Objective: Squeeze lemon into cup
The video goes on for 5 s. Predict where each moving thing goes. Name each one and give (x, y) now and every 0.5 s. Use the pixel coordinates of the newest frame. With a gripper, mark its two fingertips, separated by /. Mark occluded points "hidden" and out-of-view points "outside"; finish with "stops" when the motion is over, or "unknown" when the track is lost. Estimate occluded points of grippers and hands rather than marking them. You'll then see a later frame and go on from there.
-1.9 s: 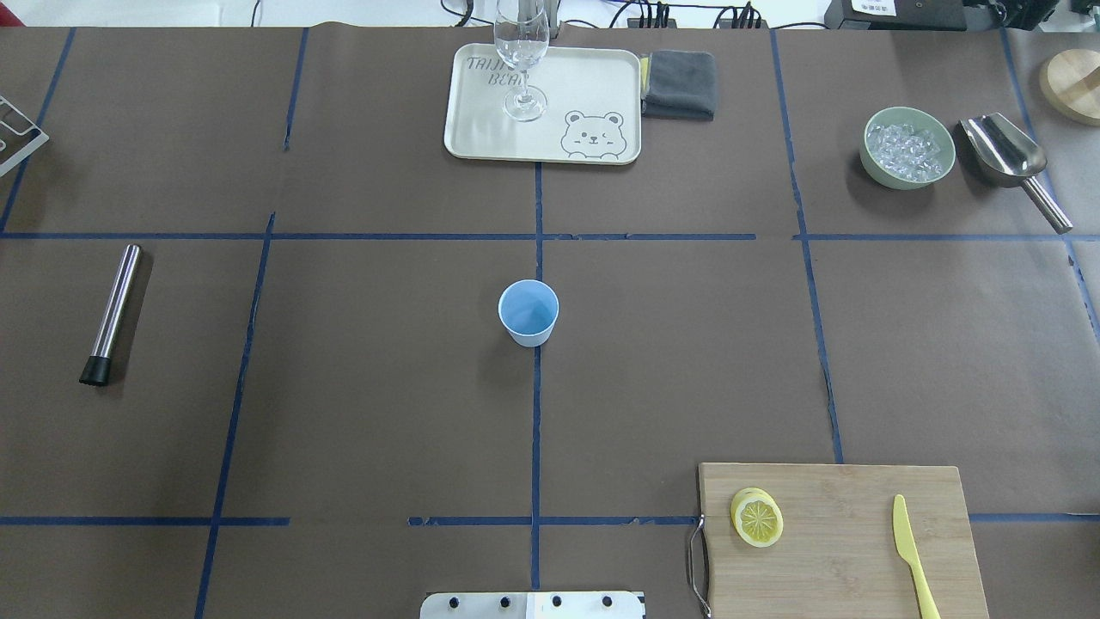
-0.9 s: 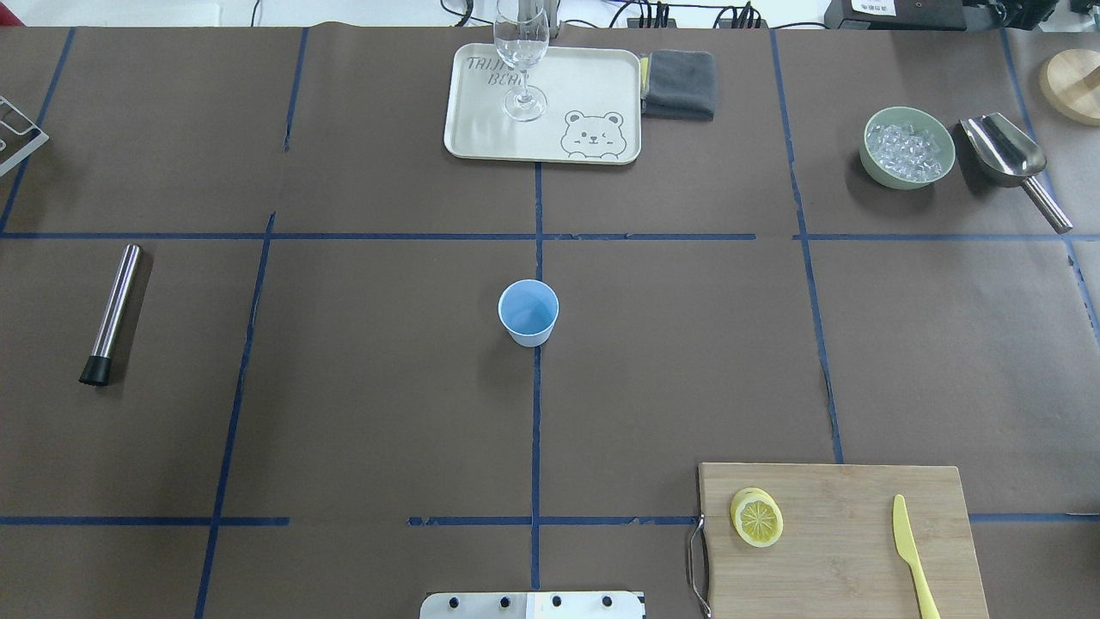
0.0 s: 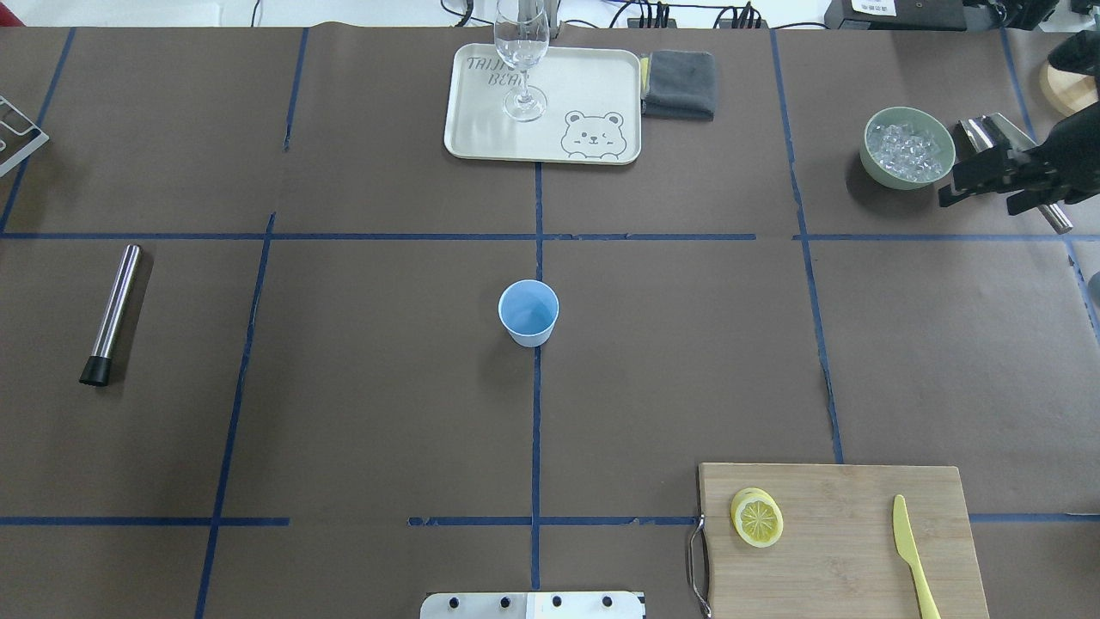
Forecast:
robot's right gripper: (945, 201)/(1009, 207) (842, 258)/(908, 275) (760, 361)/(829, 374) (712, 448)/(780, 457) (724, 497)/(793, 500) (727, 513)/(796, 515) stops

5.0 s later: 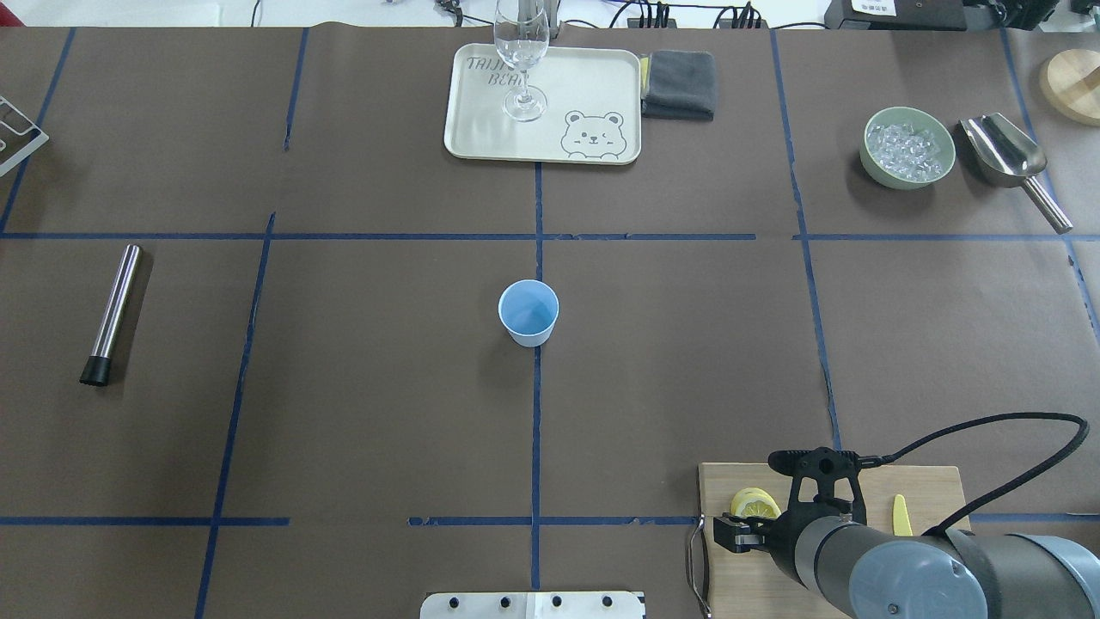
lemon slice: (758, 519) (758, 519) (758, 519) (758, 519) (758, 519) (758, 517) (760, 510) (767, 481) (775, 453) (713, 415) (634, 376)
robot's right gripper: (727, 522)/(794, 522) (729, 518)/(785, 519) (730, 517)/(786, 518) (729, 517)/(786, 518) (733, 515)/(778, 516) (733, 513)/(778, 514) (734, 507)/(779, 508) (735, 492)/(780, 494) (750, 452)/(797, 459) (683, 400)/(735, 411) (585, 356)/(631, 365)

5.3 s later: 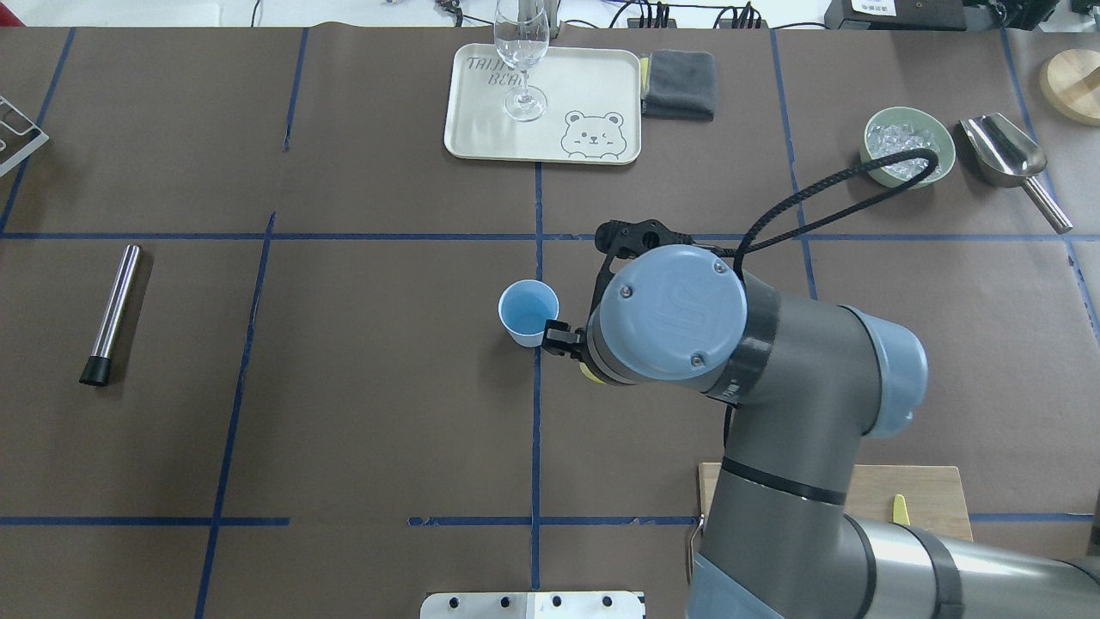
lemon slice: (600, 358) (544, 290) (528, 283) (520, 287) (523, 296) (529, 316) stops
robot's left gripper: outside outside outside outside outside outside outside outside outside/(11, 236) outside/(52, 223) (17, 245)/(85, 248)
robot's right gripper: (553, 326)/(597, 335) (517, 276)/(559, 285) (503, 274)/(544, 283) (497, 283)/(540, 291) (502, 291)/(545, 300) (504, 293)/(551, 303) (500, 292)/(557, 304) (546, 280)/(616, 291) (666, 257)/(737, 259) (797, 208)/(867, 204) (928, 179)/(994, 173)

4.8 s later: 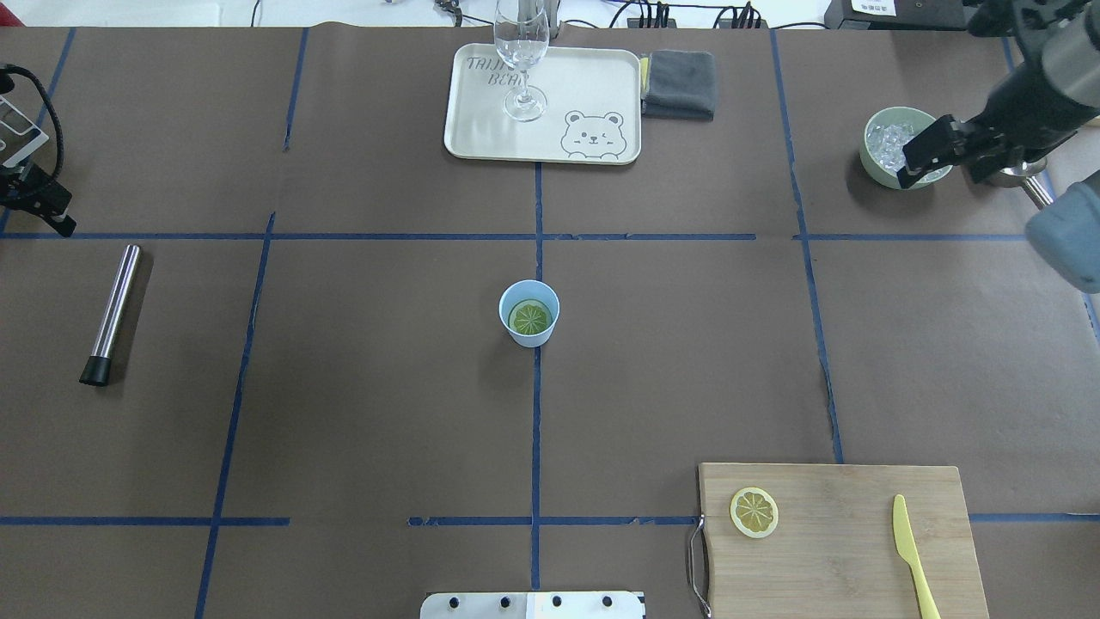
steel muddler with black tip: (112, 316) (112, 316) (112, 316) (112, 316) (112, 316) (112, 316) (104, 276) (94, 231) (85, 185) (73, 119) (102, 102)
robot's left gripper: (1, 232)/(71, 235) (38, 265)/(101, 270) (73, 285)/(133, 293) (81, 292)/(139, 300) (85, 301)/(143, 309) (88, 305)/(143, 313) (113, 310)/(133, 313) (111, 277)/(129, 279) (89, 194)/(109, 198) (67, 116)/(92, 120) (112, 94)/(138, 97)
robot's right gripper: (899, 183)/(967, 178) (946, 174)/(1012, 168) (955, 165)/(1021, 160) (955, 164)/(1022, 159) (959, 159)/(1025, 153) (959, 156)/(1025, 151) (957, 154)/(1024, 149) (955, 154)/(1021, 149) (955, 153)/(1021, 148) (958, 157)/(1024, 152) (962, 162)/(1029, 158)

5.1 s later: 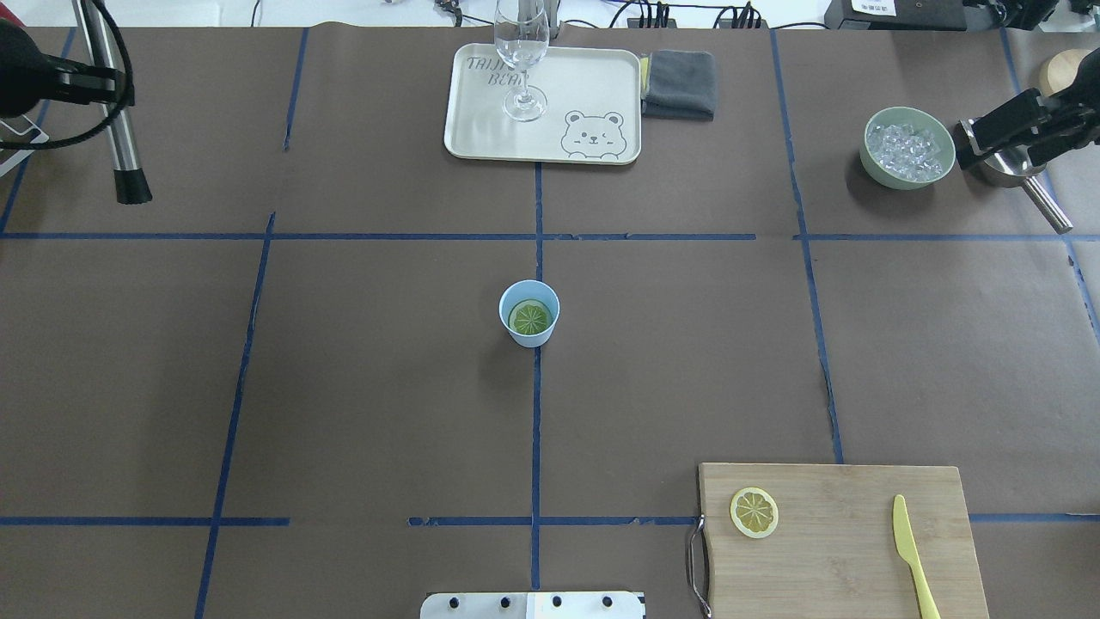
steel muddler with black tip: (110, 100) (252, 124) (393, 149) (487, 217) (526, 232) (532, 247) (536, 260) (532, 259) (526, 255) (524, 261) (524, 269)
robot's left gripper: (144, 104)/(170, 107) (269, 124)/(294, 126) (388, 150)/(412, 151) (485, 216)/(509, 218) (520, 226)/(542, 231) (523, 238)/(544, 243) (531, 254)/(552, 259) (530, 252)/(551, 256) (520, 247)/(541, 251) (518, 253)/(539, 258) (519, 262)/(540, 266)
robot's right gripper: (963, 163)/(1030, 159) (964, 165)/(1030, 163) (966, 169)/(1033, 167) (972, 172)/(1039, 171) (983, 174)/(1051, 174) stops

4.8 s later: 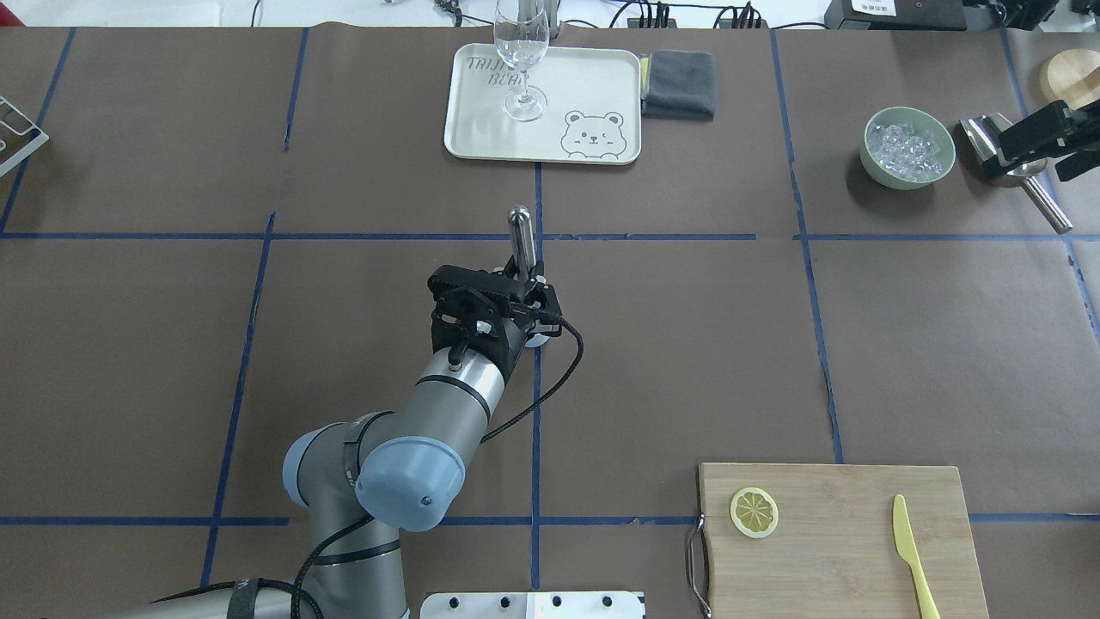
steel muddler with black tip: (524, 268) (526, 267) (535, 249) (510, 202) (457, 138) (354, 154) (235, 201) (115, 247) (93, 288) (86, 321) (96, 320)
robot's left gripper: (520, 260)/(540, 264) (519, 263)/(540, 267) (530, 246)/(551, 251) (507, 199)/(529, 205) (457, 134)/(478, 141) (329, 115)/(349, 120) (198, 177)/(218, 180) (110, 239)/(132, 243) (70, 298)/(93, 300) (83, 317)/(104, 318) (92, 315)/(112, 316)
robot's right gripper: (988, 173)/(1056, 174) (988, 173)/(1056, 173) (998, 179)/(1066, 179) (1076, 206)/outside outside outside outside outside outside stops

